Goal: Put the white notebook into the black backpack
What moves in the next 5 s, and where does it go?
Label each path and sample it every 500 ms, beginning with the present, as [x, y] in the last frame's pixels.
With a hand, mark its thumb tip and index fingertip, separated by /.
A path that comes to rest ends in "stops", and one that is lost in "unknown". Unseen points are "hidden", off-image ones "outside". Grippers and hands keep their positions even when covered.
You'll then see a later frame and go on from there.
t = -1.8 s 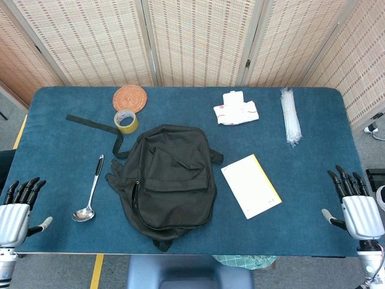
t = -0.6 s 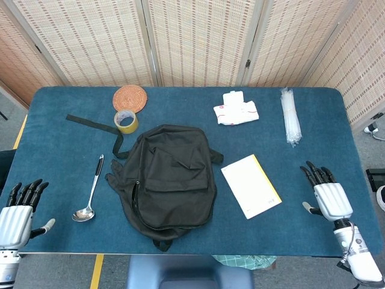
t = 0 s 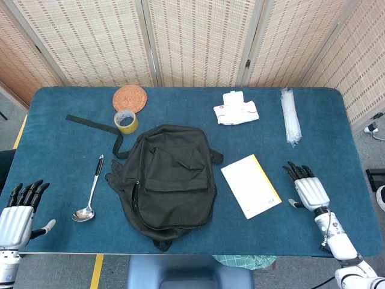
white notebook: [251, 186] [251, 186] [238, 184] [236, 185] [234, 186] [234, 186] [230, 184] [224, 179] [219, 175] [217, 171] [216, 168]
right robot hand: [289, 199]/[283, 166] [280, 197]/[272, 164] [260, 205]/[247, 175] [258, 203]/[243, 174] [256, 202]/[239, 174] [252, 202]/[236, 175] [247, 200]/[233, 179] [235, 196]/[226, 180] [226, 193]/[218, 181] [224, 189]/[216, 180] [225, 187]/[220, 180]

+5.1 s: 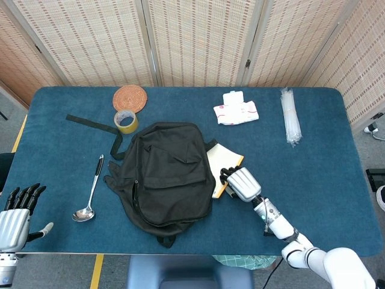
white notebook: [216, 168] [222, 168] [253, 160] [283, 148] [285, 151] [285, 151] [284, 152] [284, 154] [285, 154] [283, 155] [252, 177]
left robot hand: [52, 223]/[46, 187] [55, 220]/[49, 183] [84, 209]/[89, 174] [129, 213]/[147, 184] [160, 230]/[182, 205] [165, 226]/[182, 202] [165, 223]/[179, 200] [165, 221]/[176, 202] [167, 219]/[175, 204] [168, 207]/[171, 194] [164, 175]/[165, 164]
right robot hand: [225, 187]/[221, 181] [233, 182]/[230, 178] [264, 165]/[263, 160] [300, 155]/[298, 148] [302, 157]/[301, 150] [302, 158]/[301, 151] [301, 159]/[300, 152] [301, 160]/[300, 153] [302, 160]/[301, 154] [301, 163]/[300, 157] [278, 184]/[276, 177]

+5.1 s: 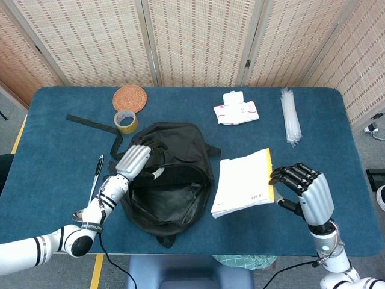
white notebook: [244, 182] [194, 200] [164, 202] [159, 204] [161, 207] [158, 193] [157, 179] [160, 179] [162, 181] [163, 181] hidden
left robot hand: [164, 169]/[164, 157] [166, 153]/[166, 142] [166, 148]/[165, 139] [164, 148]/[164, 138] [162, 148]/[162, 138] [162, 150]/[162, 140] [162, 152]/[161, 141] [161, 151]/[160, 141] [161, 154]/[163, 141] [160, 159]/[163, 141] [138, 159]/[140, 135]
right robot hand: [273, 189]/[269, 182] [215, 202]/[213, 197] [178, 203]/[176, 198] [167, 211]/[163, 206] [173, 216]/[170, 211] [170, 202]/[165, 196] [166, 193]/[162, 186] [169, 193]/[160, 180] [177, 195]/[167, 179] [208, 202]/[198, 185] [255, 206]/[240, 180]

